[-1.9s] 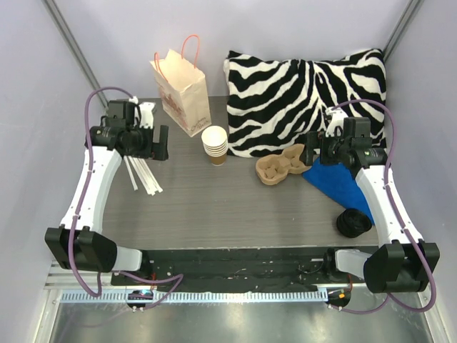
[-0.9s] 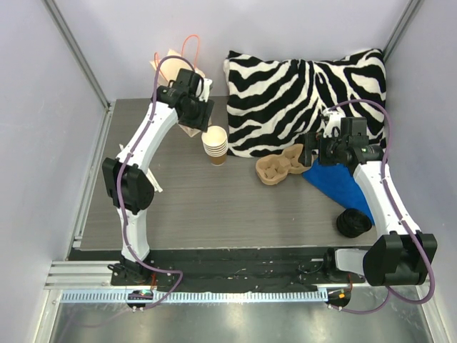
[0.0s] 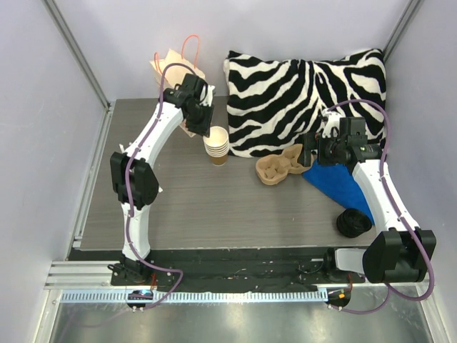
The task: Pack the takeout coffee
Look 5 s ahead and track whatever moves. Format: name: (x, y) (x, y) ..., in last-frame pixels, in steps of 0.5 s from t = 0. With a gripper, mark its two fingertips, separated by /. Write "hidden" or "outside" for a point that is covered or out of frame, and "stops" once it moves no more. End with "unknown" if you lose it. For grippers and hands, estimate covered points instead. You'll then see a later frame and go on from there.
brown paper cup: (216, 141) (219, 144) (219, 145) (221, 140) (219, 125) (217, 204) (228, 210) stops
robot's left gripper: (205, 135)/(209, 136) (208, 136)/(208, 136) (210, 136)/(210, 136) (210, 133)/(210, 133) (206, 117)/(206, 117) (211, 193)/(211, 194) (223, 199)/(223, 199) (219, 192)/(226, 199) (217, 180)/(232, 194) stops
robot's right gripper: (299, 161)/(322, 158) (299, 161)/(321, 159) (298, 161)/(321, 159) (283, 145)/(304, 143) (284, 143)/(305, 139) (300, 166)/(323, 158) (307, 181)/(331, 171) (318, 184)/(342, 175) (350, 196)/(378, 190) (358, 219)/(383, 216) (365, 228)/(382, 229)

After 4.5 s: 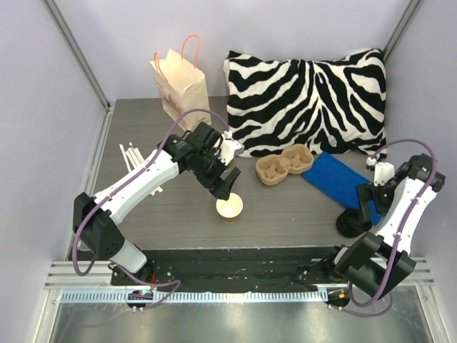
black cup lid: (354, 222) (354, 222) (354, 222) (354, 221) (354, 220) (355, 193) (306, 174) (258, 191) (245, 206) (241, 204) (232, 185)
robot's left gripper: (213, 183)/(228, 198) (215, 183)/(230, 197) (215, 183)/(230, 197) (215, 183)/(230, 197) (215, 183)/(230, 197) (214, 178)/(229, 195) (195, 177)/(210, 200) (208, 177)/(213, 209) (237, 196)/(233, 223) (237, 206)/(237, 212) (223, 185)/(225, 189)
robot's right gripper: (361, 221)/(386, 218) (365, 226)/(382, 228) (364, 223)/(378, 227) (363, 223)/(372, 226) (367, 223)/(369, 224) (375, 200)/(377, 201) (310, 169)/(312, 169) (257, 190)/(258, 189) (246, 203)/(246, 202) (242, 209)/(243, 208) (262, 153)/(269, 150)

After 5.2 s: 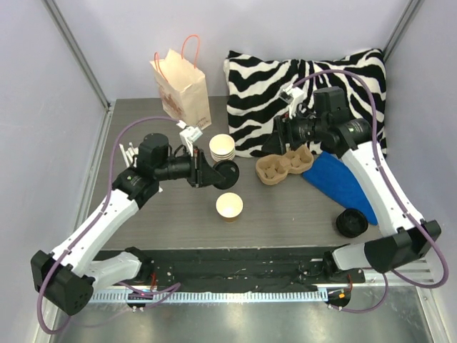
black cup lid: (226, 174) (229, 171) (231, 169) (232, 170) (232, 172) (233, 172) (233, 173) (228, 196) (228, 205) (230, 204) (231, 198)
robot's left gripper: (222, 177)/(225, 179) (228, 172)/(229, 171) (227, 169)/(228, 168) (227, 170)/(228, 169) (227, 173)/(229, 171) (229, 172)/(230, 171) (206, 176)/(213, 168) (176, 182)/(184, 171) (177, 188)/(185, 176) stops
robot's right gripper: (263, 148)/(273, 141) (248, 154)/(257, 146) (243, 157)/(249, 150) (235, 162)/(240, 156) (236, 160)/(239, 157) (237, 160)/(237, 160) (240, 161)/(240, 161) (230, 192)/(230, 192) (232, 193)/(232, 193) (235, 190)/(235, 190) (236, 187)/(236, 186)

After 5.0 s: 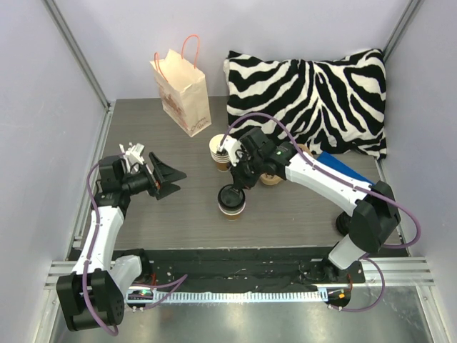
robot's left gripper: (179, 187)/(185, 174) (180, 184)/(186, 173) (181, 184)/(187, 172) (181, 183)/(187, 172) (181, 183)/(187, 172) (208, 195)/(211, 193) (229, 202)/(229, 202) (229, 206)/(229, 206) (228, 206)/(228, 206) (228, 205)/(228, 205) (231, 199)/(231, 199)
robot's right gripper: (236, 186)/(236, 186) (238, 190)/(238, 190) (237, 190)/(237, 190) (236, 192)/(236, 191) (232, 195)/(239, 185) (238, 186)/(239, 184) (233, 205)/(233, 205) (234, 206)/(234, 206) (234, 207)/(234, 207) (235, 207)/(235, 207) (235, 203)/(235, 203)

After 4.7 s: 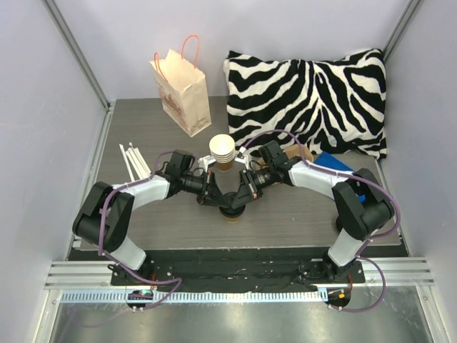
black cup lid: (232, 204) (232, 205) (233, 205) (233, 205) (231, 201) (228, 196) stops
robot's left gripper: (228, 205)/(228, 205) (233, 197)/(233, 197) (233, 208)/(233, 208) (234, 201)/(234, 201) (236, 195)/(236, 195) (232, 197)/(232, 197) (231, 193)/(231, 193) (230, 198)/(230, 198) (230, 198)/(230, 198) (229, 189)/(229, 189) (228, 201)/(228, 201)
robot's right gripper: (234, 206)/(234, 206) (233, 196)/(233, 196) (233, 202)/(233, 202) (234, 198)/(234, 198) (237, 211)/(237, 211) (241, 216)/(241, 216) (234, 193)/(235, 192) (233, 182)/(239, 178) (233, 189)/(235, 188) stops

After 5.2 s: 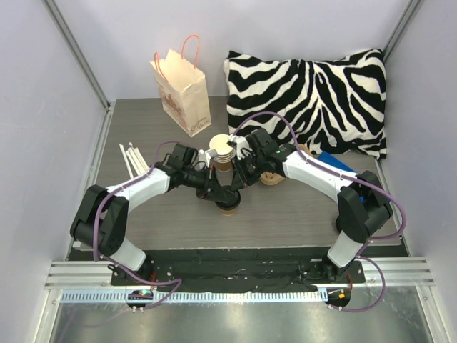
robot's left gripper: (227, 200)/(227, 200) (227, 195)/(228, 195) (223, 198)/(224, 198) (224, 200)/(225, 199) (221, 194)/(222, 194) (222, 192)/(222, 192) (225, 196)/(225, 196) stops
robot's right gripper: (233, 189)/(235, 188) (226, 180)/(231, 176) (234, 197)/(238, 194) (231, 203)/(232, 202) (228, 203)/(229, 202) (229, 205)/(231, 204) (228, 204)/(230, 203) (226, 203)/(228, 202) (225, 203)/(227, 202) (223, 206)/(224, 205) (227, 213)/(229, 212)

